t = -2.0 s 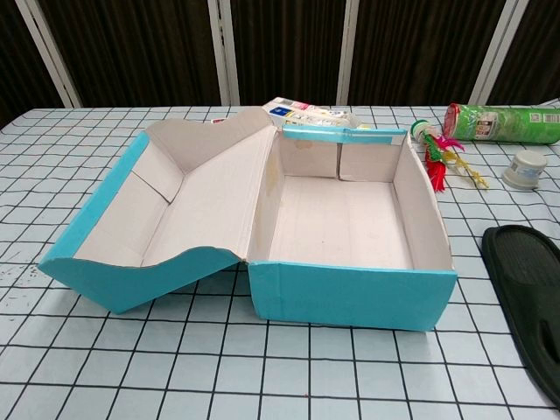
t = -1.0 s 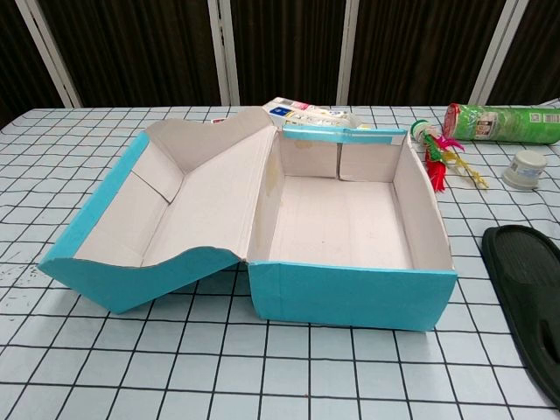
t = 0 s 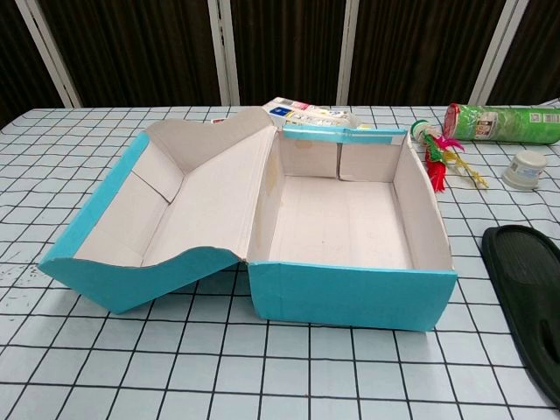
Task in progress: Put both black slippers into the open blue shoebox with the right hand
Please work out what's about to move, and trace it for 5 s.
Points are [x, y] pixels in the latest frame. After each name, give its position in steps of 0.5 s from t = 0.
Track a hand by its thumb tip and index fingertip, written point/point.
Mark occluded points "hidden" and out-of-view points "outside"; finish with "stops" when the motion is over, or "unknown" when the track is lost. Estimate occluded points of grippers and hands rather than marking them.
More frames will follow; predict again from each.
black slipper: [538, 308] [538, 308] [537, 307] [536, 305] [534, 302] [534, 298] [536, 274] [540, 188] [523, 180] [469, 164] [374, 133]
right robot hand: outside [558, 350]/[542, 257] [558, 350]/[536, 255] [558, 350]/[533, 269] [558, 350]/[534, 272] [558, 347]/[533, 268] [558, 324]/[538, 246] [558, 234]/[547, 158] [558, 219]/[517, 142] [477, 186]/[447, 102] [376, 131]/[372, 76]

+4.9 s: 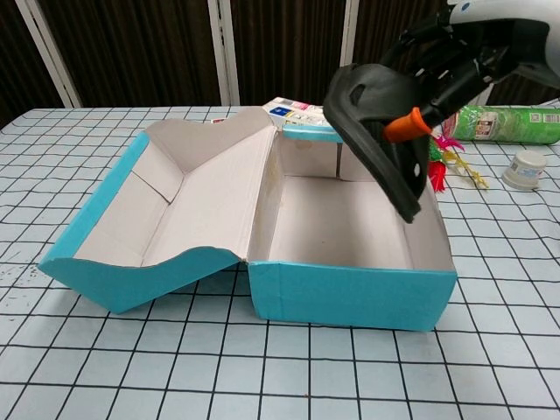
black slipper: [383, 133] [337, 134] [330, 147] [329, 165] [325, 183] [327, 194] [333, 199] [337, 204] [339, 207] [330, 207] [332, 211]
blue shoebox: [261, 222] [261, 222] [261, 222] [263, 220] [264, 218] [267, 216] [270, 213] [272, 212] [274, 212] [272, 213] [271, 217]
right robot hand: [385, 134]/[378, 72] [340, 121]/[346, 95] [331, 132]/[341, 110] [330, 151]/[339, 129] [324, 171]/[335, 145] [324, 188]/[337, 155] [329, 208]/[344, 165] [333, 230]/[350, 176] [333, 245]/[351, 183] [325, 243]/[342, 179] [328, 251]/[342, 186]

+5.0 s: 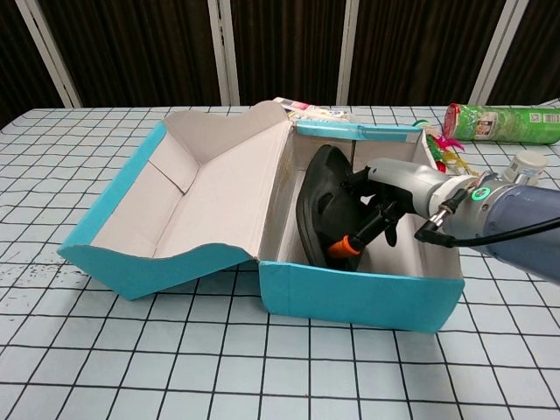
black slipper: [332, 211] [328, 215] [320, 219] [317, 217] stops
blue shoebox: [271, 217] [276, 223] [269, 228] [268, 223] stops
right robot hand: [328, 251]/[342, 186] [329, 252]/[338, 185] [325, 251]/[333, 179] [334, 235]/[333, 161] [378, 183]/[369, 104] outside outside outside outside outside outside

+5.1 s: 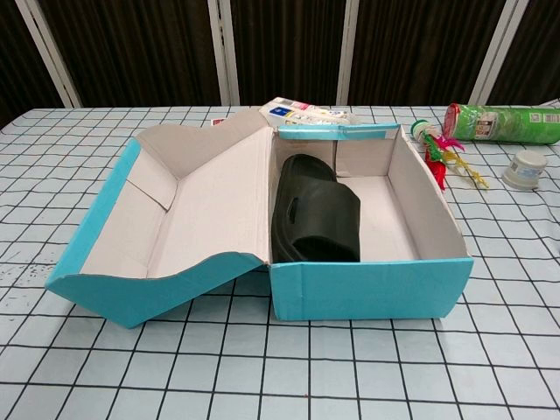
black slipper: [316, 216] [316, 216] [316, 216] [316, 216] [316, 216] [316, 216] [316, 216] [316, 215] [318, 212] [324, 207] [333, 202]
black slipper: hidden hidden hidden [536, 94] [423, 93] [348, 111] [355, 151] [360, 169] [372, 183] [389, 190] [399, 200]
blue shoebox: [268, 221] [268, 221] [268, 221] [268, 221] [268, 221] [268, 221] [268, 221] [270, 220] [275, 218] [282, 214] [291, 210]
right robot hand: outside outside outside outside [436, 83]/[429, 46] [354, 113]/[359, 78] [360, 147]/[361, 107] [361, 166]/[362, 127] [373, 182]/[370, 144] [391, 185]/[380, 148] [398, 193]/[386, 158]

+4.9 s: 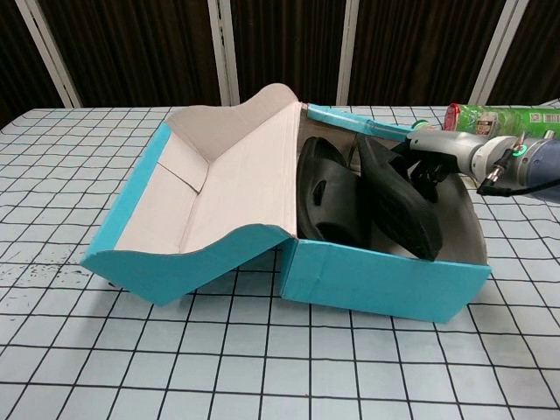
black slipper: [333, 198] [333, 220] [330, 221] [332, 220] [344, 220] stops
black slipper: [399, 198] [398, 208] [388, 205] [396, 208] [416, 216] [420, 218] [420, 218] [422, 219] [420, 218] stops
blue shoebox: [291, 207] [291, 223] [287, 224] [290, 222] [305, 222] stops
right robot hand: [398, 192]/[387, 157] [396, 197]/[381, 162] [387, 201]/[375, 157] [397, 197]/[381, 157] [431, 175]/[408, 137] [420, 122]/[416, 98] [398, 130]/[404, 120] [394, 185]/[400, 173] [393, 180]/[400, 171] [473, 109]/[460, 115] outside

